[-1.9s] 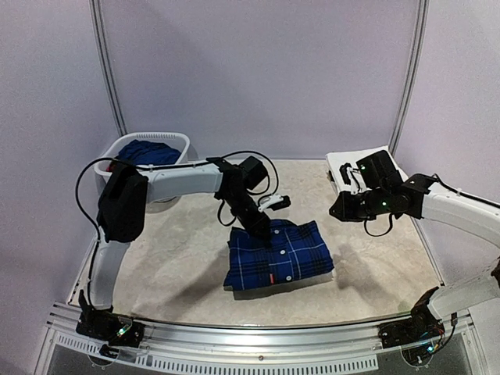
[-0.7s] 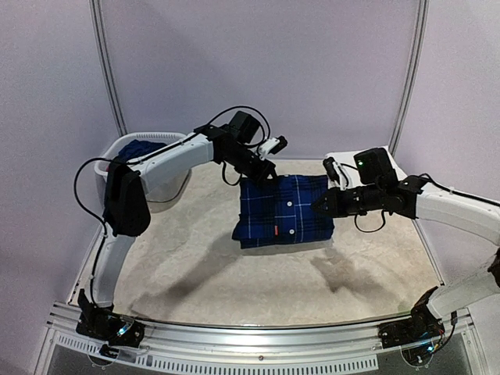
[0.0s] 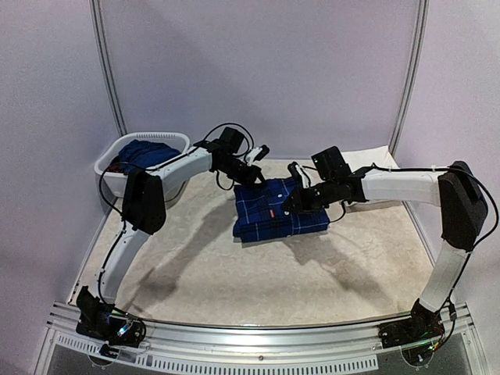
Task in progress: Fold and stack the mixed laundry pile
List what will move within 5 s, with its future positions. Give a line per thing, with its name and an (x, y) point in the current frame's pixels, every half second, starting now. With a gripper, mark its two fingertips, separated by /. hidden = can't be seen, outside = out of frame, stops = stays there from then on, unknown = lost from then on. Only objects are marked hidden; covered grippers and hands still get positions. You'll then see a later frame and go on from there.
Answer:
robot's left gripper: (266, 185)/(266, 185) (270, 184)/(270, 184) (257, 182)/(272, 189) (255, 180)/(266, 187) (257, 215)/(265, 220) (249, 229)/(257, 234) (235, 219)/(246, 227) (230, 185)/(253, 207) (245, 168)/(265, 198) (285, 215)/(286, 246) (296, 223)/(291, 249)
robot's right gripper: (281, 208)/(283, 208) (278, 224)/(279, 224) (278, 222)/(279, 222) (284, 194)/(286, 194) (309, 224)/(310, 224) (306, 234)/(307, 235) (304, 236)/(306, 236) (320, 210)/(325, 210) (340, 195)/(360, 196) (357, 206)/(380, 207) (365, 206)/(388, 210)

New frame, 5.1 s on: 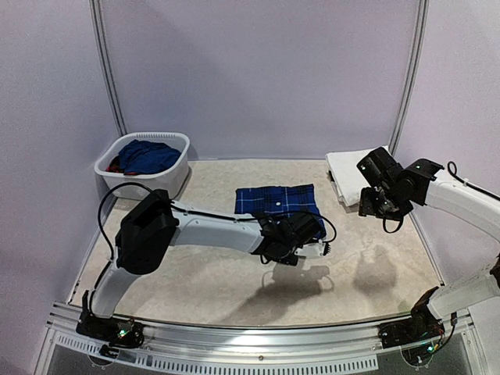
folded blue plaid shirt: (277, 216) (277, 216) (274, 217) (259, 225) (254, 230) (255, 230) (256, 226) (258, 221) (278, 201) (307, 180) (335, 163)
robot's left gripper: (295, 227)/(290, 251) (290, 228)/(287, 241) (286, 234)/(286, 235) (267, 243)/(267, 244) (262, 246)/(262, 248) (264, 245)/(265, 246) (265, 245)/(265, 246) (249, 218)/(262, 251) (207, 221)/(231, 249) (190, 222)/(217, 246) (194, 226)/(220, 250)
robot's right gripper: (364, 207)/(387, 211) (362, 208)/(386, 211) (349, 206)/(371, 210) (326, 213)/(348, 219) (294, 216)/(315, 227) (282, 225)/(298, 237) (281, 228)/(285, 232) (280, 211)/(280, 212) (300, 188)/(300, 188) (319, 153)/(319, 152) (344, 145)/(345, 145)

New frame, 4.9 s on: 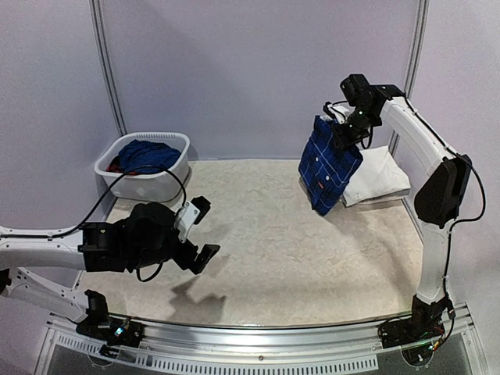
folded blue plaid shirt: (328, 164) (343, 164) (352, 165) (361, 167) (364, 167) (364, 167) (364, 167) (365, 167) (369, 167) stops
robot's left gripper: (193, 225)/(219, 249) (195, 228)/(221, 252) (198, 232)/(223, 256) (199, 233)/(224, 257) (200, 233)/(224, 258) (199, 232)/(224, 257) (198, 231)/(224, 256) stops
robot's right gripper: (337, 146)/(338, 146) (363, 142)/(364, 142) (381, 144)/(382, 144) (388, 154)/(391, 154) (391, 151)/(408, 150) (357, 129)/(374, 131) (298, 160)/(310, 160) (311, 176)/(322, 177) (326, 156)/(338, 158) (329, 151)/(341, 155) (307, 128)/(321, 134)

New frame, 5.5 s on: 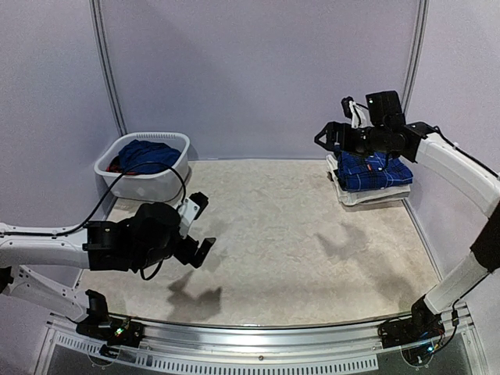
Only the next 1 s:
robot's left gripper: (186, 219)/(215, 241) (172, 213)/(203, 233) (144, 214)/(175, 230)
robot's right gripper: (316, 139)/(340, 145) (329, 166)/(350, 171) (343, 185)/(362, 188)

